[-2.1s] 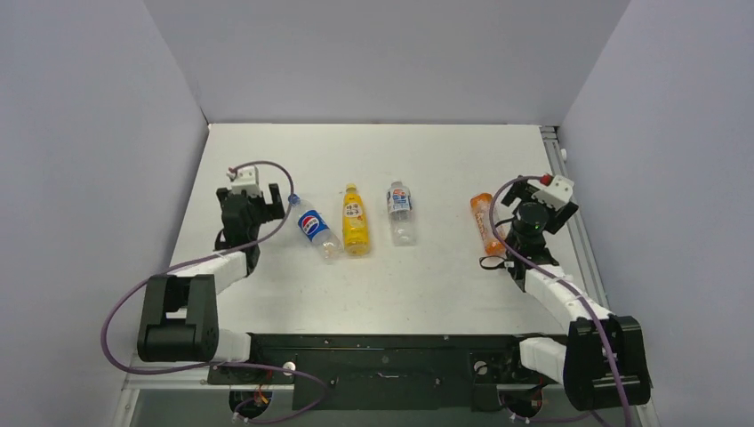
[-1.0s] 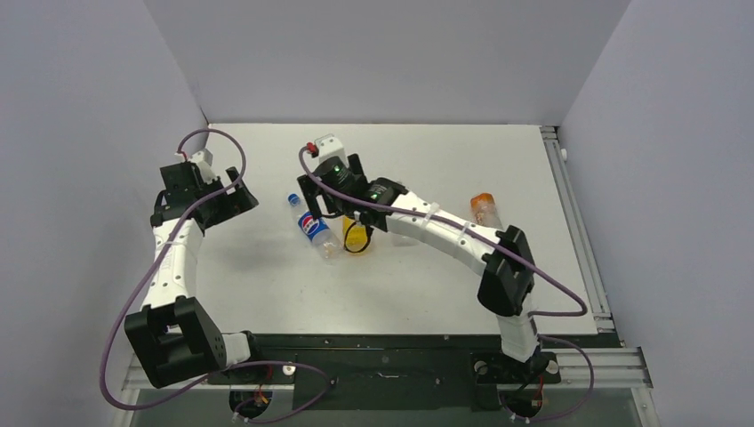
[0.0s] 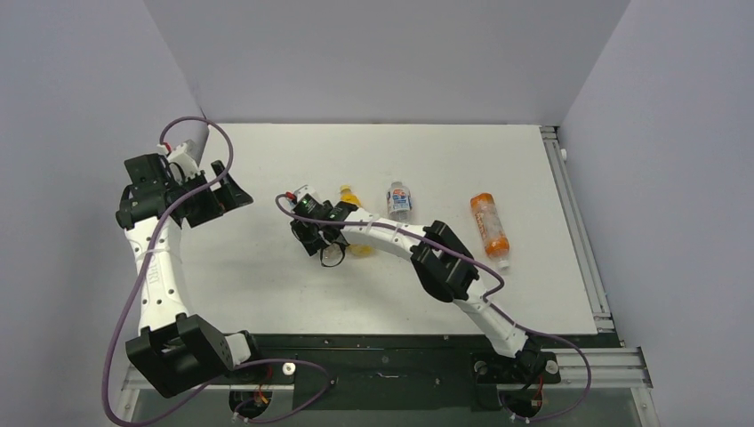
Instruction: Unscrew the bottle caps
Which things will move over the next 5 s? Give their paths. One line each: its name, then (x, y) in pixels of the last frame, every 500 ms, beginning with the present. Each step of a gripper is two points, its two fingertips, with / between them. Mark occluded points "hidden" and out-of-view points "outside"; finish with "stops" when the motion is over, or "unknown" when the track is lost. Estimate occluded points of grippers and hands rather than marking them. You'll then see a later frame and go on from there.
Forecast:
clear Pepsi bottle with blue label: (316, 230) (301, 188) (289, 157) (285, 158) (287, 160) (289, 184) (286, 232) (287, 234) (289, 236) stops
blue bottle cap: hidden (283, 145) (269, 101) (264, 100) (267, 104) (276, 119) (292, 187) (296, 190) hidden (300, 193) (297, 194)
robot's left gripper: (224, 211)/(252, 198) (232, 196)/(254, 187) (256, 180)/(272, 186) (286, 168)/(300, 175) (307, 166)/(314, 169) (306, 180)/(312, 188) (304, 226)/(310, 240) (303, 227)/(309, 240) (303, 220)/(311, 233) (301, 204)/(321, 239) (314, 227)/(323, 251)
robot's right gripper: (311, 247)/(328, 237) (305, 222)/(321, 215) (288, 176)/(306, 170) (281, 194)/(299, 187) (281, 201)/(299, 192) (313, 211)/(339, 190) (306, 184)/(329, 162) (286, 189)/(301, 177) (277, 191)/(287, 184) (284, 199)/(293, 193) (282, 198)/(291, 191)

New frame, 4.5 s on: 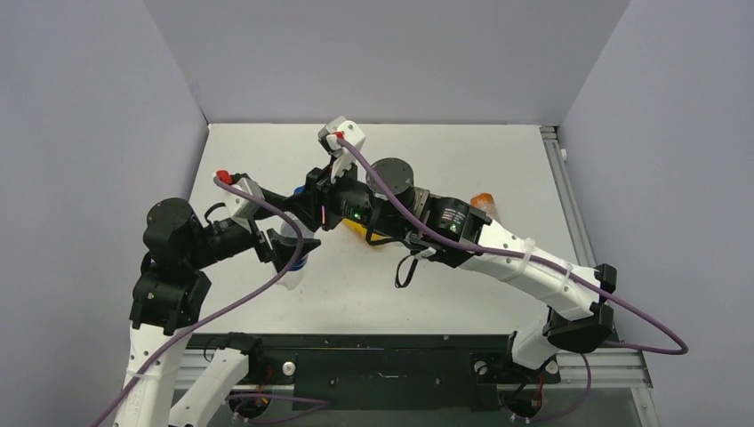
clear Pepsi bottle with blue label: (293, 242) (290, 242) (287, 242) (284, 241) (283, 240) (283, 236) (284, 233) (272, 226) stops
robot's left gripper: (303, 205)/(322, 240) (315, 229)/(322, 249) (311, 232)/(317, 246) (306, 222)/(314, 236) (304, 223)/(312, 237) (320, 243)/(322, 259) (317, 229)/(321, 245) (294, 208)/(304, 223) stops
robot's right gripper: (284, 200)/(293, 194) (283, 199)/(291, 192) (282, 187)/(313, 169) (275, 189)/(296, 177) (280, 193)/(288, 188) (292, 211)/(297, 202) (296, 211)/(319, 180) (272, 185)/(298, 172) (273, 188)/(293, 177) (280, 182)/(289, 177) (280, 183)/(290, 178)

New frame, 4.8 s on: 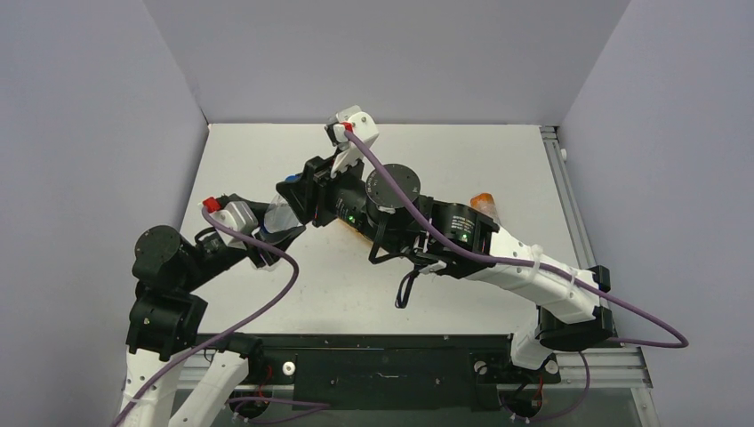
clear Pepsi bottle with blue label: (275, 225) (281, 235) (291, 267) (282, 251) (274, 234) (281, 242) (287, 261) (282, 248) (274, 229) (275, 232) (285, 256)
blue bottle cap: (293, 183) (299, 189) (309, 219) hidden hidden hidden (302, 219) hidden (290, 185) (294, 187) (300, 207)
robot's left gripper: (295, 210)/(305, 224) (303, 218)/(311, 233) (317, 256)/(316, 275) (307, 220)/(313, 236) (296, 214)/(304, 229) (302, 220)/(309, 235) (315, 257)/(313, 274) (313, 229)/(316, 244) (295, 211)/(304, 225) (295, 211)/(303, 225) (317, 243)/(317, 259)
robot's right gripper: (281, 183)/(290, 178) (284, 194)/(293, 187) (297, 229)/(299, 218) (295, 182)/(327, 156) (268, 192)/(286, 181) (275, 191)/(284, 184) (277, 232)/(278, 220) (288, 206)/(315, 171) (266, 194)/(292, 178) (274, 191)/(285, 185) (287, 220)/(290, 208)

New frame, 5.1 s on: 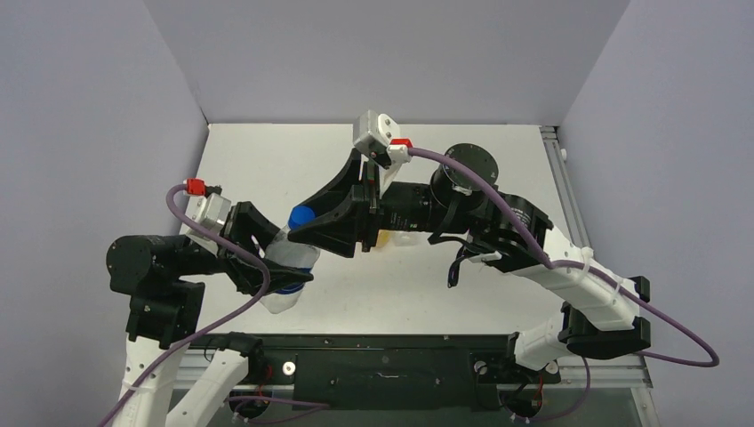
clear Pepsi bottle with blue label: (289, 267) (284, 240) (269, 231) (279, 244) (291, 264) (288, 252) (276, 239) (280, 240) (287, 256) (284, 239) (270, 229)
blue bottle cap: (302, 217) (299, 191) hidden (298, 200) (307, 217) (304, 210) hidden (300, 195) (304, 207) (297, 198) (290, 188)
robot's left gripper: (316, 257)/(314, 273) (309, 225)/(313, 240) (294, 214)/(302, 228) (306, 225)/(311, 240) (316, 266)/(313, 282) (307, 232)/(312, 246) (292, 220)/(300, 233) (300, 225)/(307, 238) (316, 263)/(313, 279) (308, 225)/(312, 239) (290, 212)/(299, 225)
robot's right gripper: (288, 234)/(290, 221) (285, 194)/(319, 162) (269, 192)/(286, 181) (278, 197)/(286, 189) (289, 237)/(291, 224) (289, 168)/(326, 143) (273, 198)/(295, 184) (282, 197)/(292, 190) (291, 236)/(293, 223) (293, 186)/(328, 157) (275, 189)/(301, 174)

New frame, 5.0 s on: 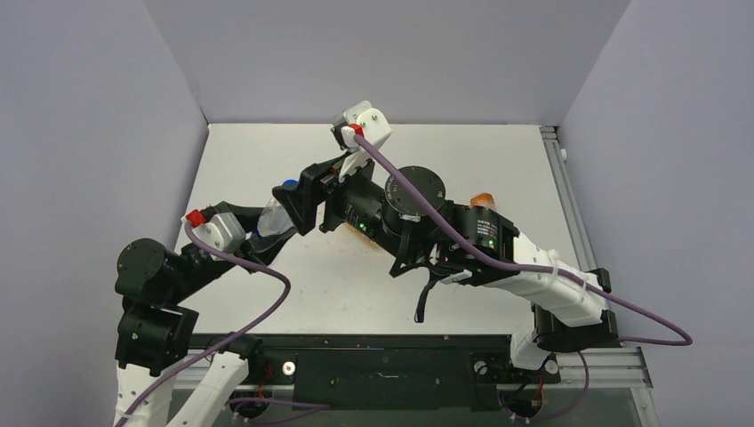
clear Pepsi bottle with blue label: (269, 229) (269, 229) (271, 232) (273, 235) (275, 238) (274, 239) (288, 256) (285, 254) (274, 234) stops
blue bottle cap: (290, 188) (289, 187) hidden hidden hidden hidden (306, 216) (300, 209) (294, 193) stops
robot's left gripper: (290, 212)/(299, 225) (290, 212)/(299, 225) (304, 230)/(309, 244) (314, 254)/(315, 269) (296, 225)/(304, 237) (293, 222)/(301, 234) (309, 240)/(313, 254) (312, 241)/(314, 255) (294, 217)/(302, 230) (294, 216)/(302, 228) (307, 227)/(312, 240)
robot's right gripper: (275, 190)/(299, 174) (272, 192)/(285, 183) (282, 206)/(289, 197) (291, 250)/(302, 206) (269, 192)/(304, 169) (279, 196)/(289, 190) (281, 216)/(287, 206) (295, 233)/(313, 191) (262, 205)/(297, 180) (281, 195)/(291, 189) (282, 201)/(291, 192)

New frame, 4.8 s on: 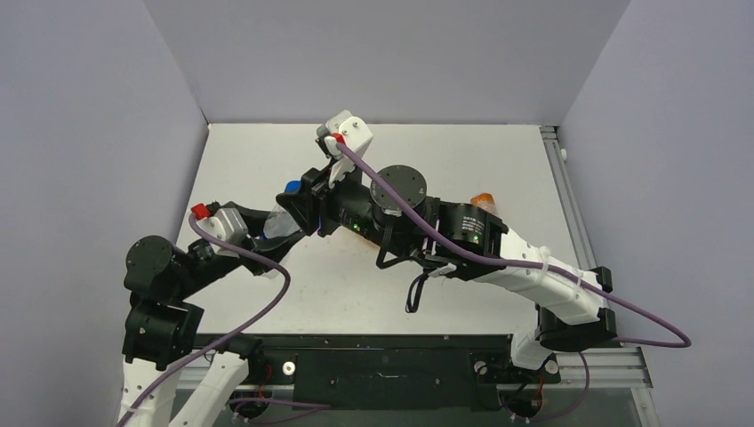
clear Pepsi bottle with blue label: (277, 232) (280, 237) (282, 241) (283, 242) (286, 249) (289, 263) (284, 241) (282, 236) (282, 234) (286, 236) (291, 239)
blue bottle cap: (293, 189) hidden hidden hidden hidden (302, 215) (300, 195) (299, 187) (298, 183) (337, 240) (385, 312)
robot's left gripper: (298, 218)/(305, 231) (315, 255)/(314, 270) (310, 231)/(314, 244) (302, 223)/(309, 236) (315, 242)/(318, 256) (316, 253)/(316, 267) (307, 226)/(313, 238) (301, 219)/(308, 231) (302, 216)/(309, 228) (317, 245)/(318, 259) (312, 228)/(316, 241)
robot's right gripper: (280, 195)/(290, 187) (287, 239)/(293, 213) (287, 196)/(321, 166) (279, 190)/(290, 182) (285, 212)/(290, 202) (283, 240)/(298, 197) (283, 189)/(316, 165) (288, 189)/(303, 180) (288, 185)/(297, 179) (304, 210)/(307, 199) (293, 192)/(323, 161)

